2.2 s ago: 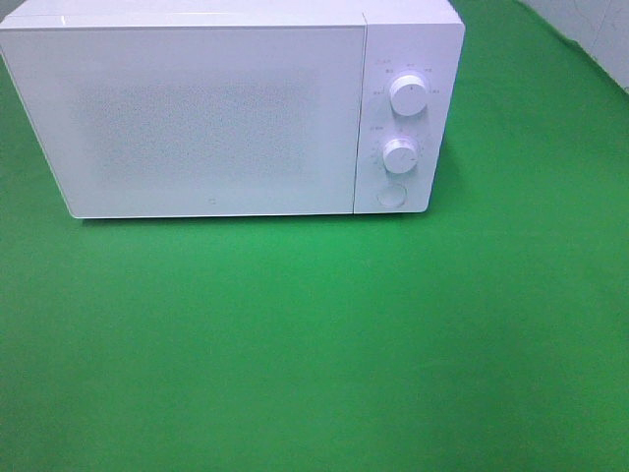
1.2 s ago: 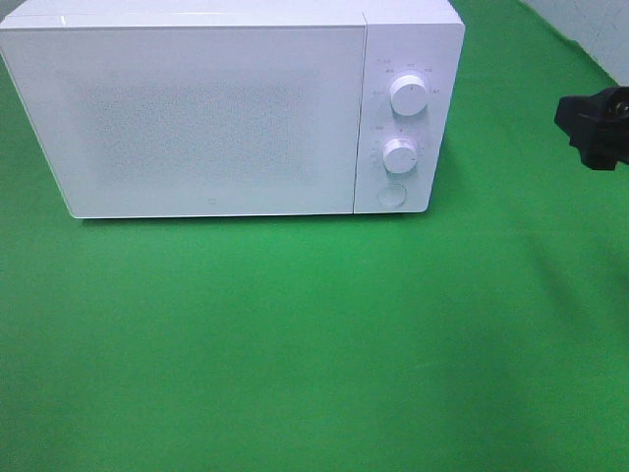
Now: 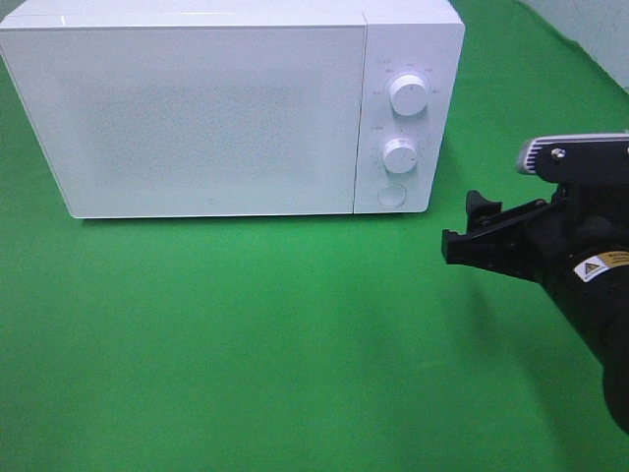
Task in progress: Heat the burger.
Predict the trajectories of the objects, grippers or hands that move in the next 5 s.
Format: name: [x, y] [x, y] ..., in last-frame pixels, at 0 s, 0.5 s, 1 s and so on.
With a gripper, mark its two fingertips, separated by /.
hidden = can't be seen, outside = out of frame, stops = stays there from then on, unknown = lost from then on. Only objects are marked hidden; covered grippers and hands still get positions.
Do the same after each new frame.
right gripper: [472, 200]/[478, 200] [437, 191]/[443, 191] [402, 182]/[408, 182] [413, 200]/[417, 203] [420, 217]/[420, 223] [422, 216]/[422, 222] [417, 199]/[417, 205] [402, 198]/[402, 203] [394, 196]/[394, 201] [391, 192]/[391, 196] [389, 191]/[389, 196]

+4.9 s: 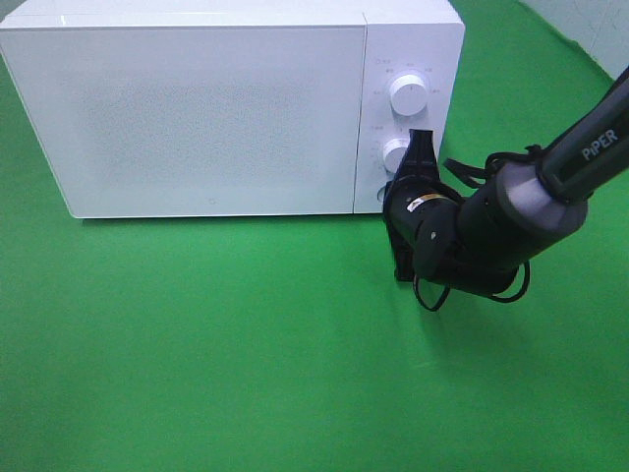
white microwave door: [197, 121] [175, 158] [131, 197] [103, 214] stops
right gripper: [389, 191]/[389, 196] [387, 192]/[387, 197] [386, 193]/[386, 198] [379, 197]/[379, 202] [365, 211]/[366, 216] [352, 201]/[355, 205] [354, 204]/[366, 208] [392, 221]/[382, 258] [413, 228]/[399, 278] [421, 219]/[410, 273] [388, 194]/[394, 255]

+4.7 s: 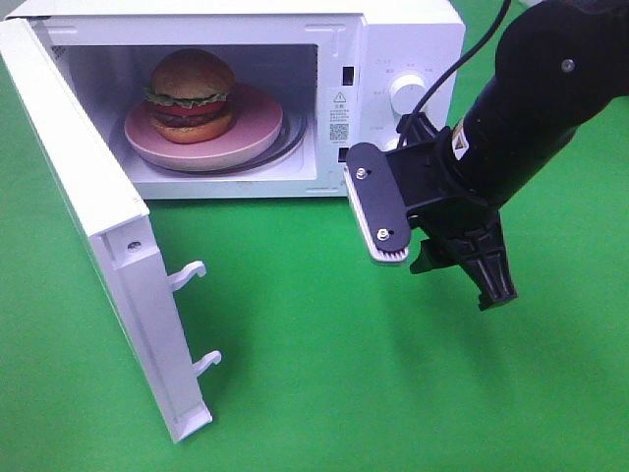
pink plate: [203, 127] [203, 127] [203, 127] [203, 127] [203, 127] [203, 127] [203, 127] [207, 129] [213, 133] [219, 144] [224, 157]
burger: [191, 96] [191, 96] [191, 96] [191, 96] [191, 96] [191, 96] [191, 96] [194, 97] [200, 98] [204, 111] [207, 128]
right gripper: [423, 212]/[413, 269] [366, 181]/[381, 246] [300, 147]/[318, 208] [261, 136]/[278, 195] [245, 130]/[254, 192] [241, 123]/[245, 183] [248, 132]/[250, 163] [253, 140]/[255, 152] [258, 140]/[262, 151] [267, 149]/[271, 160] [277, 161]/[281, 172]

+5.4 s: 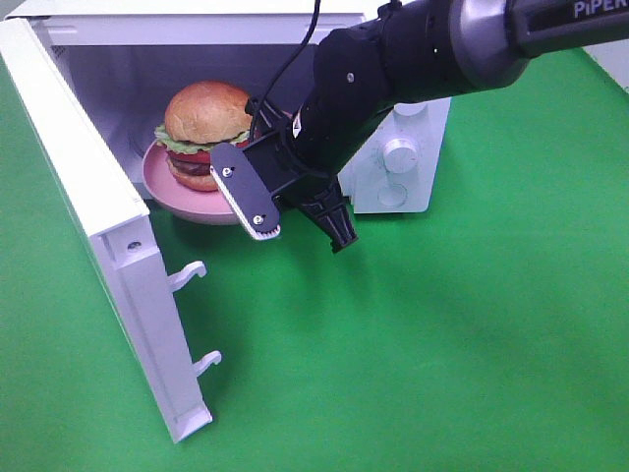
pink plate: [227, 167] [234, 184] [258, 198] [295, 214] [333, 231] [409, 245] [496, 260] [585, 255] [627, 250] [627, 263] [627, 287]
burger: [208, 137] [216, 153] [239, 163] [275, 176] [312, 188] [392, 200] [483, 211] [577, 208] [627, 208] hidden hidden
right gripper: [282, 171]/[286, 182] [294, 187]/[298, 199] [320, 203]/[324, 214] [370, 223]/[374, 236] [420, 243]/[424, 257] [503, 259]/[505, 274] [593, 275]/[594, 291] [627, 271]/[627, 287] outside [627, 290]/[627, 306] [627, 302]/[625, 319]

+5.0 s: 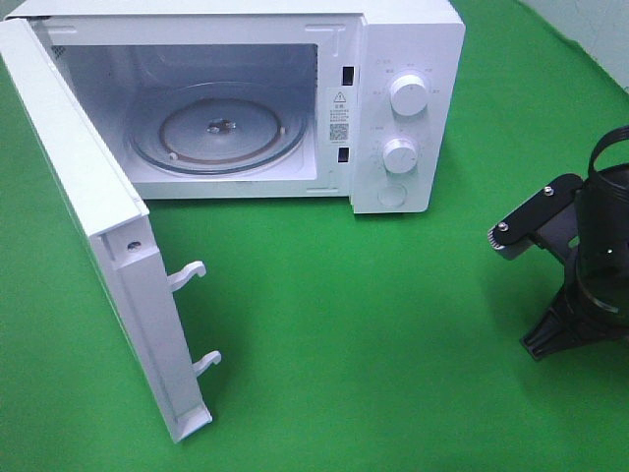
pink plate: [627, 287] [627, 307] [627, 314] stops
right gripper: [627, 302]/[625, 319] [627, 317]/[620, 334] [627, 319]/[610, 348] [626, 301]/[580, 352] [621, 287]/[560, 333] outside outside outside outside outside outside

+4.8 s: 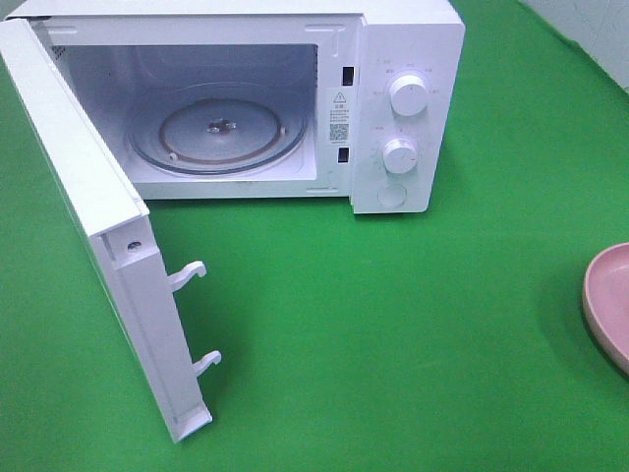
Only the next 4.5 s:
white microwave door: [100, 216] [100, 216] [100, 216] [100, 216] [100, 216] [100, 216] [100, 216] [100, 216] [100, 216] [155, 184]
left gripper: outside outside outside outside outside outside outside outside [24, 164]/[27, 171] [102, 160]/[106, 167]

